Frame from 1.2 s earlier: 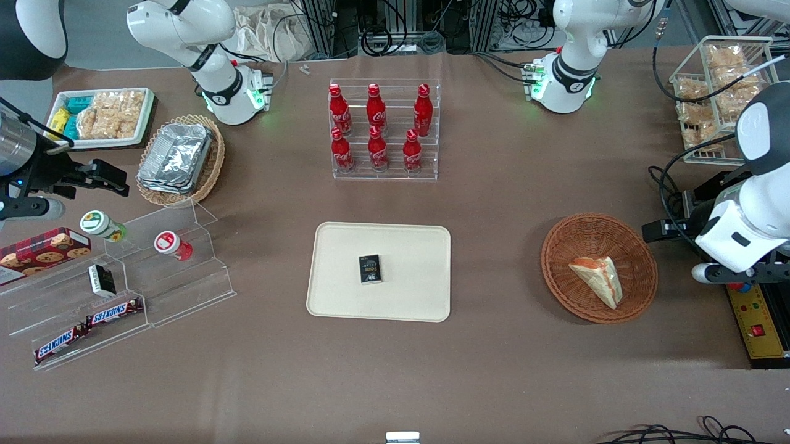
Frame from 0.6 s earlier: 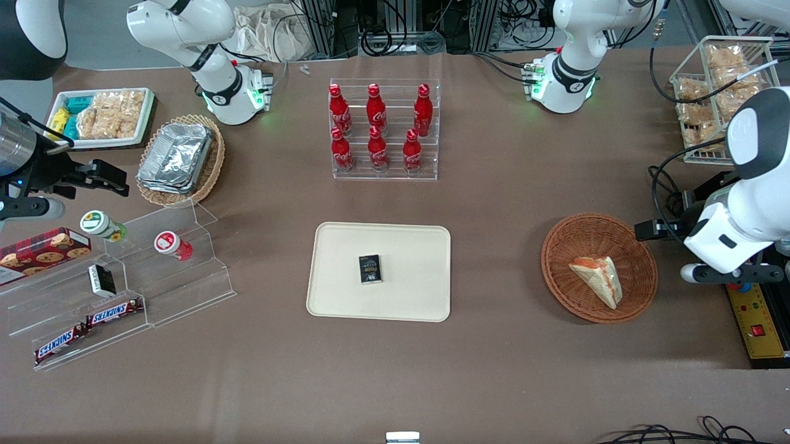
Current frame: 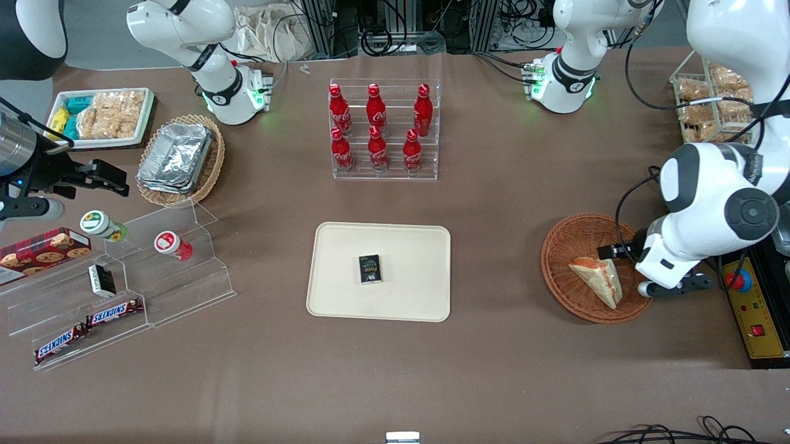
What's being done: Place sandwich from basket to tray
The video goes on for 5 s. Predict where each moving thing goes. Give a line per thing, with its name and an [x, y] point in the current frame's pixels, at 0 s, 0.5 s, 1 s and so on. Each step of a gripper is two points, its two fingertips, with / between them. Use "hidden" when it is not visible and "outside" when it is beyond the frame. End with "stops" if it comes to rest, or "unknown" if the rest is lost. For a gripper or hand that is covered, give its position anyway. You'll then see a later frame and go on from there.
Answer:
wrapped triangular sandwich: [597, 280] [597, 280] [597, 280] [597, 276] [596, 260] [594, 244] hidden hidden hidden hidden hidden
gripper: [604, 260]/[642, 254] [603, 284]/[633, 268] [593, 287]/[619, 270] [596, 283]/[608, 275] [599, 262]/[605, 258] [594, 239]/[601, 236] [547, 226]/[555, 226] [467, 238]/[474, 239] [432, 259]/[438, 261] [426, 263]/[433, 264] [417, 262]/[441, 265]

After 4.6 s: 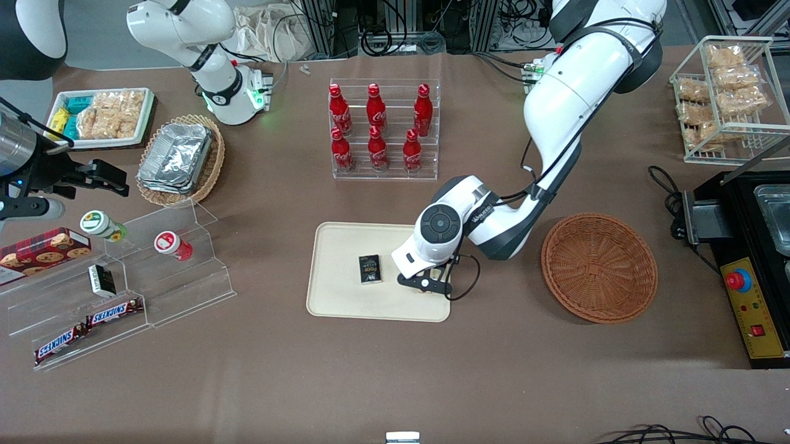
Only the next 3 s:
gripper: [425, 263]/[433, 265] [414, 262]/[444, 265] [434, 257]/[471, 257] [529, 215]/[575, 217] [596, 200]/[646, 196] [627, 204]/[678, 198] [642, 206]/[693, 201]

